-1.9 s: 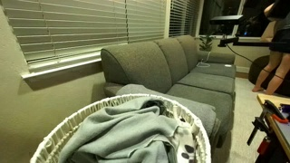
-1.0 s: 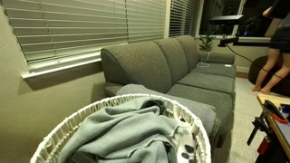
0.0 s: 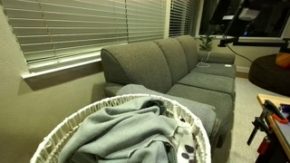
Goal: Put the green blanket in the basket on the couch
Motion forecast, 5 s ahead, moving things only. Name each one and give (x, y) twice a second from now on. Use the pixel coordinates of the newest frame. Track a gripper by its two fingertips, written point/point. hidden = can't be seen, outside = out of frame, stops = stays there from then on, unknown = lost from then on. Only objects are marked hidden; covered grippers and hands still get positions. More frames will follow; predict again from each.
black robot gripper: (229, 35)/(213, 23) (195, 46)/(187, 29) (165, 55)/(162, 38) (143, 71)/(144, 54) (121, 87)/(126, 71) (116, 102)/(122, 85) (110, 121)/(118, 101) (111, 138)/(117, 117) (112, 147)/(117, 126) (115, 147)/(118, 129) (115, 141)/(118, 128)

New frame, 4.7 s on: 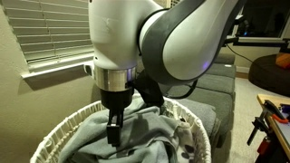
green blanket: (125, 135) (125, 135) (125, 135) (126, 132) (127, 127) (130, 122) (134, 121) (139, 119) (143, 118) (147, 117) (150, 117)
black robot gripper: (116, 146)/(118, 129) (115, 139)/(118, 127) (115, 131)/(117, 125) (121, 116)/(122, 112) (131, 95)/(132, 92) (141, 77)/(143, 75) (150, 69)/(153, 67) (159, 59)/(162, 59) (166, 56)/(169, 55) (172, 55)/(175, 54) (175, 54)/(178, 53)

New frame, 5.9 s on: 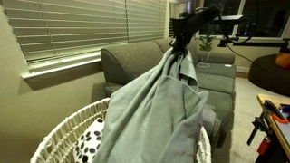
green blanket: (153, 116) (155, 114) (158, 113) (158, 113) (157, 123) stops
black robot gripper: (177, 52)/(180, 51) (175, 46)/(178, 45) (179, 42)/(182, 42) (180, 42)/(186, 42) (179, 43)/(187, 36) (166, 44)/(178, 35) (158, 48)/(170, 39) (151, 55)/(162, 47) (143, 74)/(152, 62) (138, 92)/(146, 78) (135, 105)/(141, 89)

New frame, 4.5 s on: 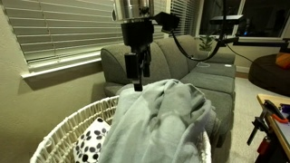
black robot gripper: (138, 91)/(146, 77) (135, 105)/(142, 88) (139, 115)/(142, 96) (144, 125)/(145, 106) (147, 132)/(146, 112) (147, 131)/(146, 113) (147, 131)/(146, 115) (147, 136)/(145, 121) (146, 142)/(145, 128) (145, 143)/(145, 134) (144, 140)/(145, 137)

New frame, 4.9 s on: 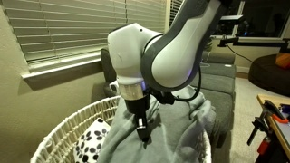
green blanket: (157, 125) (156, 124) (155, 124) (155, 122) (154, 120) (155, 117) (160, 112) (167, 103) (173, 97) (178, 93) (181, 92)
black robot gripper: (145, 141)/(145, 138) (143, 134)/(144, 131) (141, 125)/(142, 123) (144, 112)/(145, 110) (152, 99)/(153, 97) (161, 88)/(163, 86) (169, 79)/(171, 77) (176, 72)/(178, 70) (181, 66)/(183, 65) (186, 62)/(187, 61) (189, 63)/(191, 61)

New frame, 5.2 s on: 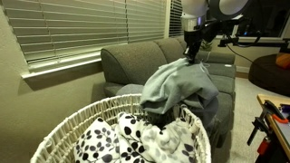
black robot gripper: (190, 63)/(193, 62) (190, 63)/(197, 57) (183, 64)/(193, 55) (171, 69)/(182, 58) (163, 76)/(173, 63) (156, 88)/(166, 75) (150, 103)/(160, 88) (144, 117)/(154, 101) (146, 121)/(155, 104) (149, 124)/(156, 107) (150, 126)/(157, 112)

